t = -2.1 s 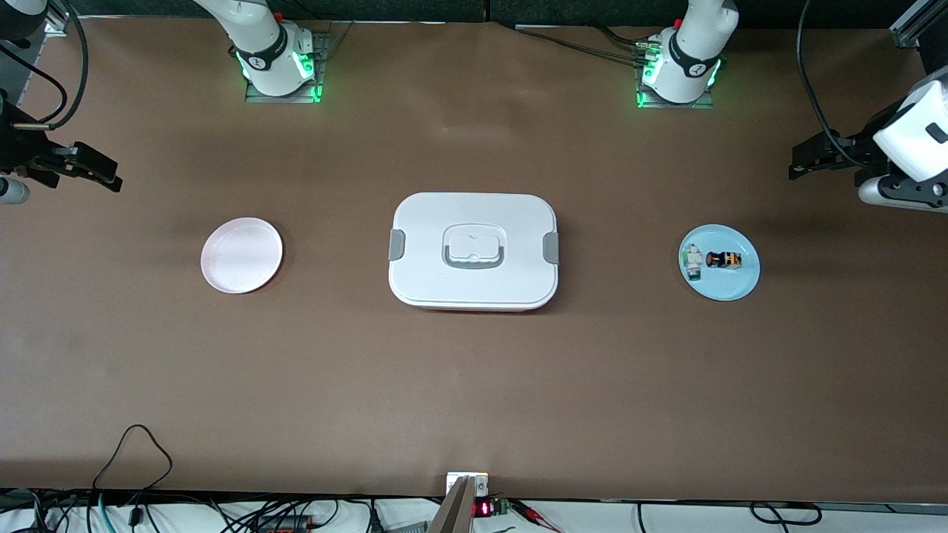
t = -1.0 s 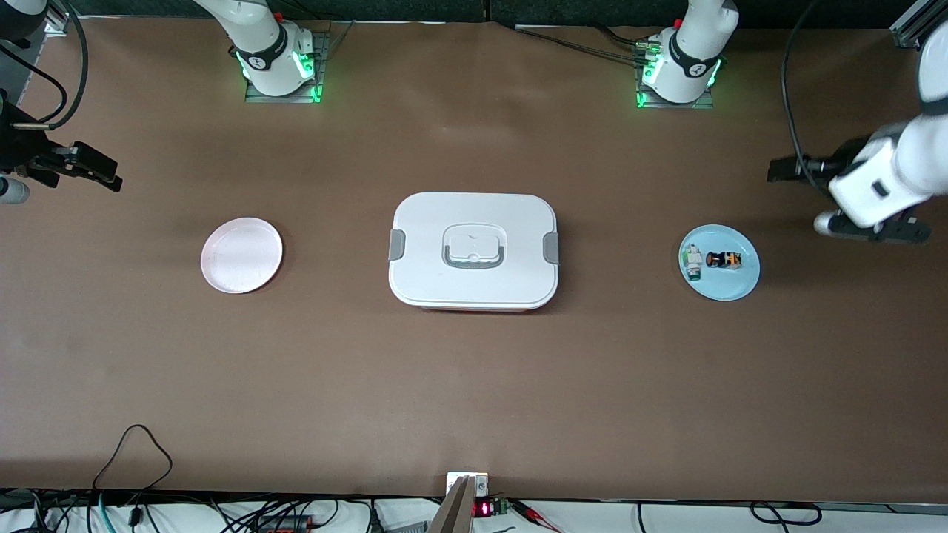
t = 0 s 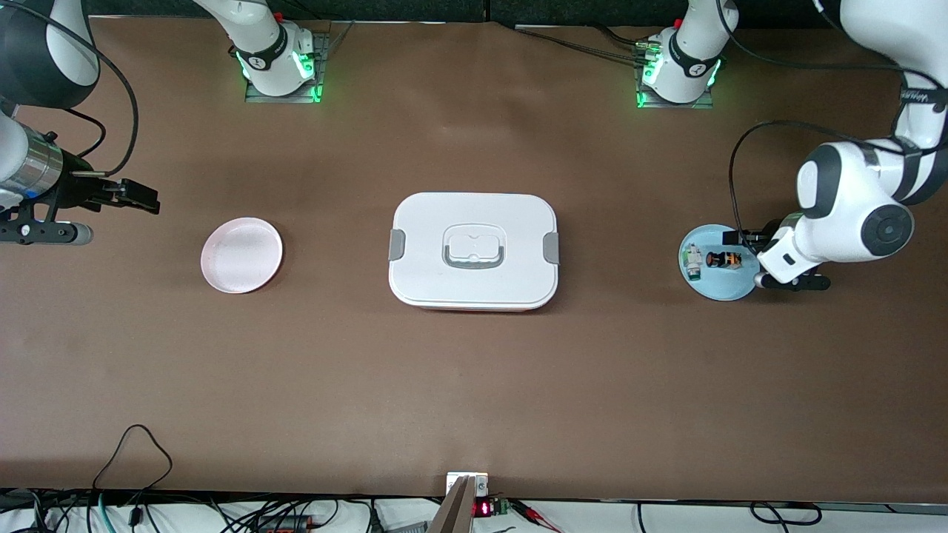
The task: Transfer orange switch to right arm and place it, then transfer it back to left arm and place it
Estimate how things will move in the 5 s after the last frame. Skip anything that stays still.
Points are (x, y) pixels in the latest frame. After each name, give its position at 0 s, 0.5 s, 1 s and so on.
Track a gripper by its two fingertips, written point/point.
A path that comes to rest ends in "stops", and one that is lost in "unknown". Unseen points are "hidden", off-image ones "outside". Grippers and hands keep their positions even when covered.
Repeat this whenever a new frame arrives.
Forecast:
orange and black switch: (723, 259) (723, 259) (723, 259) (722, 258) (719, 254) (716, 249) (696, 236) (616, 193) (536, 150) (470, 119) (467, 138)
robot's left gripper: (726, 240)/(767, 241) (725, 247)/(763, 246) (708, 252)/(745, 253) (702, 255)/(739, 257) (702, 260)/(736, 262) (704, 257)/(731, 259) (686, 233)/(714, 231) (621, 177)/(652, 167) (544, 116)/(573, 85) (444, 140)/(464, 99) (449, 162)/(467, 119)
robot's right gripper: (101, 207)/(154, 209) (102, 207)/(156, 209) (129, 207)/(182, 206) (147, 200)/(198, 197) (146, 199)/(197, 196) (147, 198)/(198, 196) (155, 198)/(205, 195) (206, 195)/(245, 186) (253, 203)/(275, 190) (297, 213)/(302, 201) (326, 217)/(321, 195)

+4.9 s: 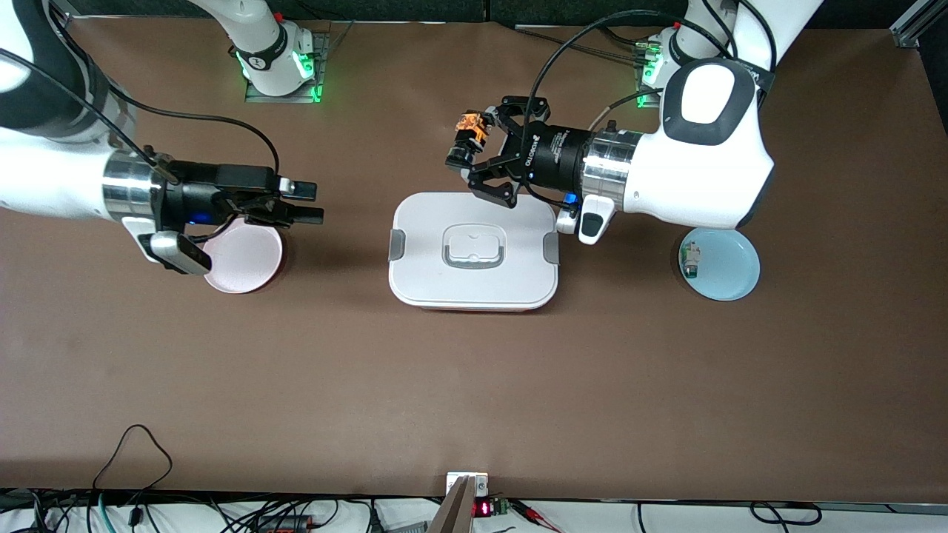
robot's left gripper: (448, 161)/(466, 118) (450, 162)/(468, 119) (459, 170)/(475, 125) (459, 170)/(475, 125) (459, 170)/(475, 125) (459, 170)/(475, 125) (459, 170)/(475, 125) (459, 170)/(475, 125) (457, 169)/(473, 124) (457, 169)/(473, 123) (460, 178)/(482, 118)
robot's right gripper: (324, 216)/(318, 193) (363, 200)/(351, 174) (392, 191)/(374, 164) (445, 183)/(426, 157) (464, 180)/(443, 156) (472, 179)/(454, 156) (486, 166)/(471, 140) (490, 161)/(481, 142) (487, 158)/(481, 146) (487, 158)/(481, 146) (480, 163)/(474, 151)

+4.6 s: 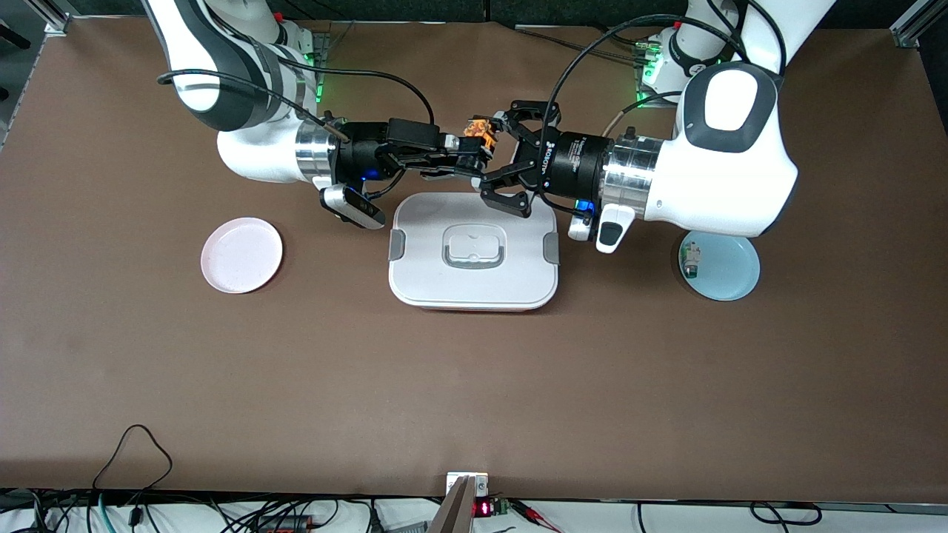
orange and black switch: (477, 145) (473, 149) (469, 153) (442, 173) (421, 190) (400, 203) (353, 225) (301, 244) hidden (221, 258) (228, 254)
robot's left gripper: (457, 169)/(473, 123) (460, 178)/(482, 118) (460, 179)/(482, 118) (461, 183)/(482, 123) (472, 176)/(498, 123) (491, 153)/(532, 130) (546, 146)/(600, 155) (638, 133)/(697, 137) (715, 155)/(777, 155) (769, 180)/(829, 184) (757, 187)/(818, 190)
robot's right gripper: (487, 158)/(481, 146) (480, 163)/(474, 151) (480, 164)/(473, 152) (461, 175)/(456, 163) (425, 203)/(424, 192) (404, 213)/(409, 202) (353, 235)/(362, 223) (298, 251)/(308, 237) (249, 247)/(257, 233) (220, 264)/(224, 249) (234, 259)/(236, 245)

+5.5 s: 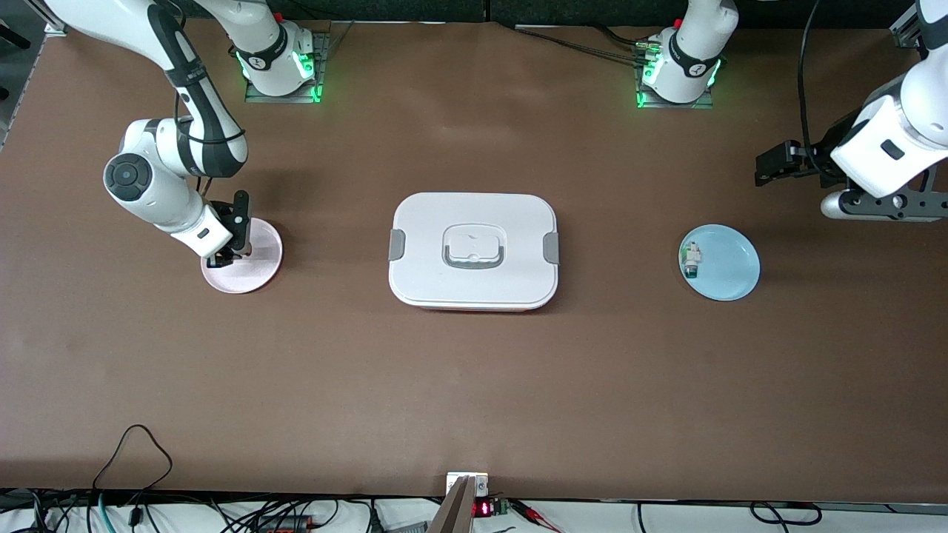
robot's left gripper: (758, 180)/(818, 182) (755, 178)/(815, 179) (757, 177)/(816, 178) (762, 178)/(821, 179) (760, 178)/(819, 178) (758, 189)/(816, 187) (762, 190)/(822, 190) (762, 189)/(821, 189) (763, 187)/(822, 187) (772, 188)/(832, 188) (825, 190)/(886, 191)
robot's right gripper: (236, 257)/(237, 244) (239, 260)/(240, 247) (239, 264)/(241, 247) (237, 282)/(250, 246) (212, 288)/(244, 255) (180, 266)/(225, 253) (108, 240)/(158, 238) (84, 196)/(140, 204) (74, 193)/(132, 205) (4, 198)/(66, 209) (18, 196)/(81, 203)

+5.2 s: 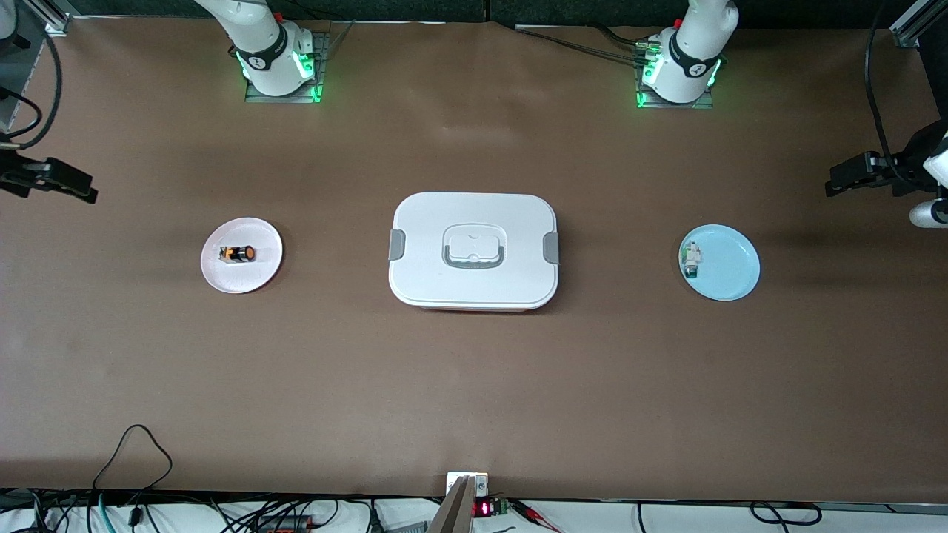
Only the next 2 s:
robot's right gripper: (29, 193)/(91, 199) (49, 196)/(109, 201) (51, 198)/(110, 202) (54, 200)/(114, 204) (52, 188)/(112, 193)

